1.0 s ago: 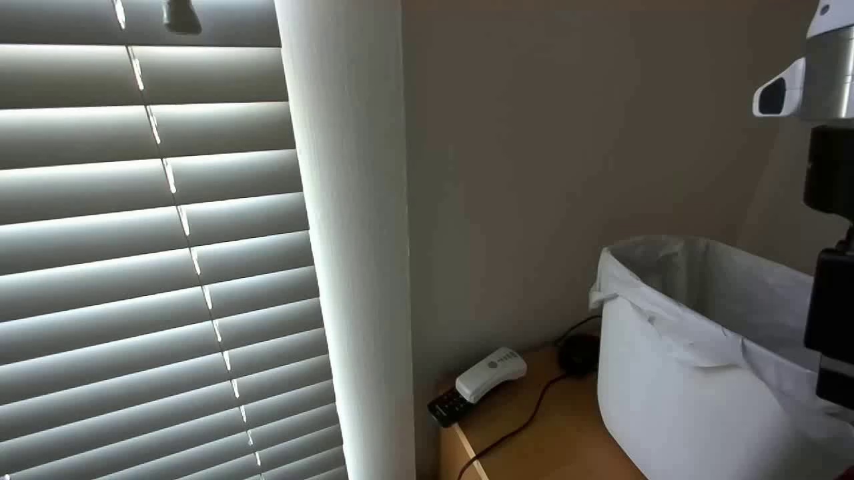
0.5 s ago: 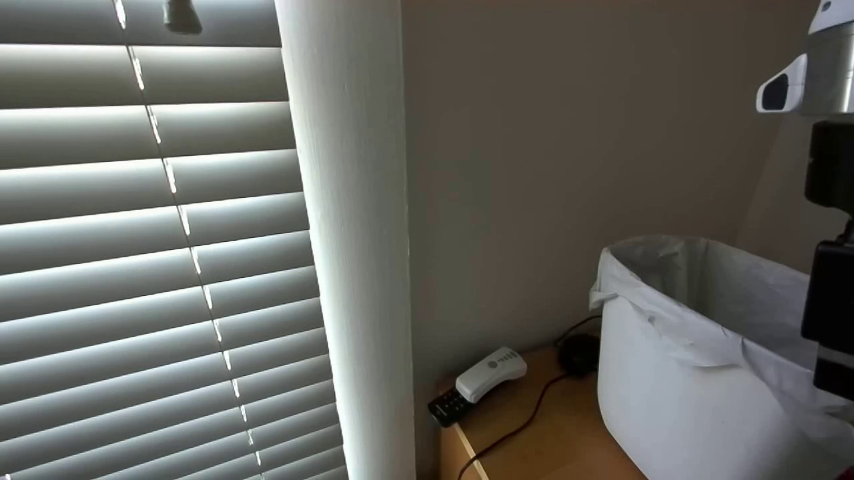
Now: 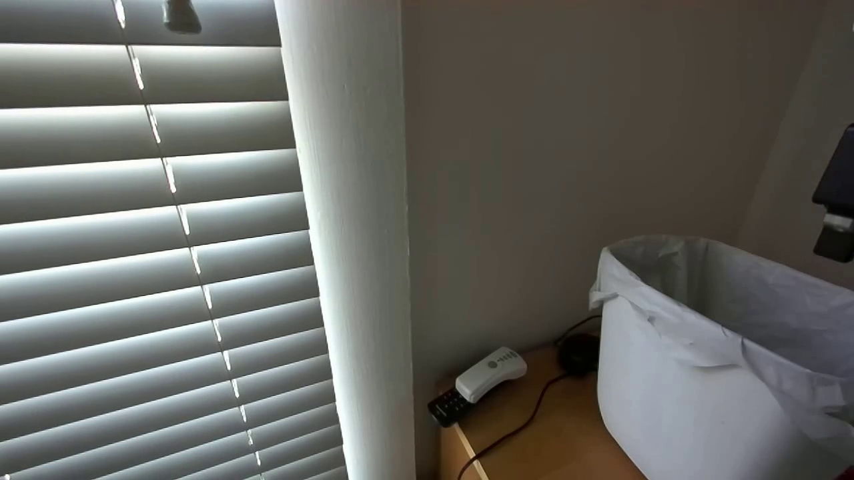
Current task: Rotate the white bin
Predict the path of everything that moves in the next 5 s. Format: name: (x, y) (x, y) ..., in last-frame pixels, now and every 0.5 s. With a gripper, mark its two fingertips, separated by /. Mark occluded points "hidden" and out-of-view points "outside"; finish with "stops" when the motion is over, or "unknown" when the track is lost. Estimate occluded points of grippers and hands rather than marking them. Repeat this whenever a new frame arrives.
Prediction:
white bin with liner: (729, 364) (729, 364) (728, 364) (727, 365) (726, 366) (717, 361) (682, 356) (667, 356) (669, 356) (677, 357) (688, 360)
gripper: outside/(833, 265) outside/(824, 240) (845, 261)/(789, 275) (825, 285)/(769, 295) (805, 310)/(769, 310) (798, 320)/(792, 320) (783, 319)/(779, 318) (779, 328)/(775, 327) (780, 328)/(776, 327) (775, 332)/(771, 330) (807, 351)/(752, 335)

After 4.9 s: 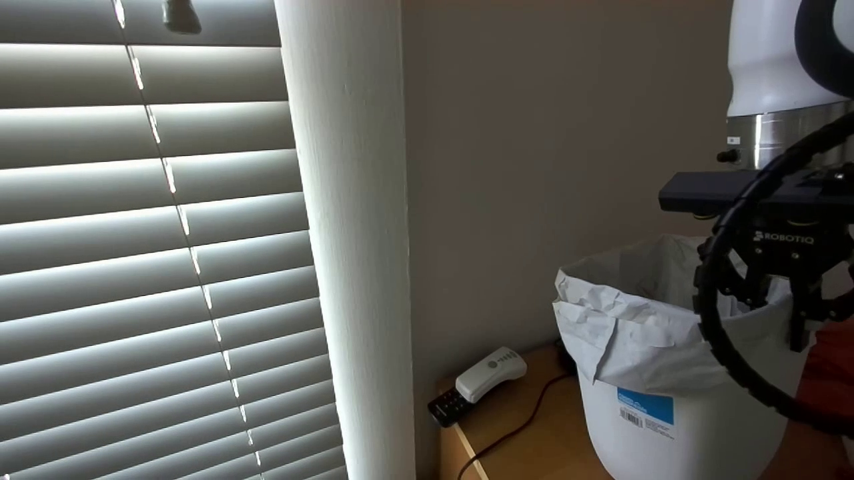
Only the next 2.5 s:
white bin with liner: (682, 359) (707, 363) (722, 365) stops
gripper: (795, 346)/(759, 336) outside/(749, 335) outside/(784, 319) outside/(814, 283) outside/(826, 242) outside/(782, 203)

